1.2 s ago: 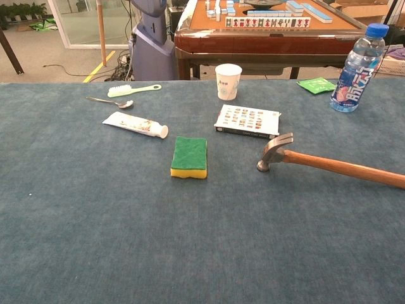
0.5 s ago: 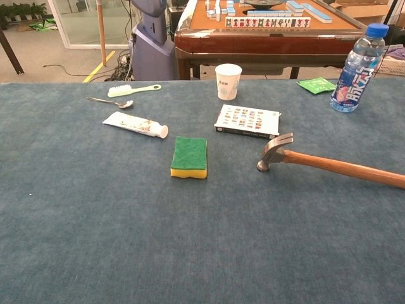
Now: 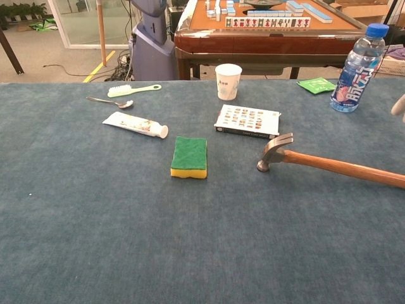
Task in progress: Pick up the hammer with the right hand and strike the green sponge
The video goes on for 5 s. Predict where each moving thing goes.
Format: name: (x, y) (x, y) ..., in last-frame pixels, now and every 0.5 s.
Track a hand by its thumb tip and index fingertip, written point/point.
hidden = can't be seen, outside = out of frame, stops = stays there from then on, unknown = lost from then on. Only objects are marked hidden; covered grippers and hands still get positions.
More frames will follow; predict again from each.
claw hammer with wooden handle: (330, 165) (330, 165) (330, 165) (330, 165) (330, 165) (330, 165) (330, 164) (330, 157) (328, 141) (323, 127) (314, 113)
right robot hand: (404, 151)/(392, 113) (353, 163)/(331, 132) (318, 171)/(300, 144) (313, 176)/(299, 155) (310, 168)/(298, 156) (309, 166)/(298, 157) (312, 164)/(301, 159) (312, 158)/(300, 158) (312, 145)/(300, 142) (307, 130)/(293, 128) (294, 116)/(280, 113)

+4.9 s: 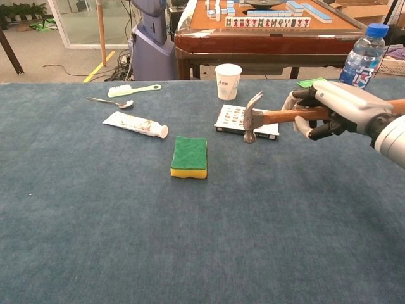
claw hammer with wooden handle: (316, 114) (298, 107) (271, 113) (252, 122) (256, 98) (259, 103) (256, 119) (280, 108) (310, 115) (315, 136) (309, 159)
right robot hand: (297, 117)/(282, 115) (277, 111)/(261, 108) (250, 117)/(235, 113) (233, 127)/(219, 123) (234, 101)/(222, 96) (239, 105)/(226, 98) (235, 122)/(221, 118) (257, 111)/(242, 106) (285, 117)/(271, 112) (293, 139)/(279, 135) (305, 151)/(292, 112)

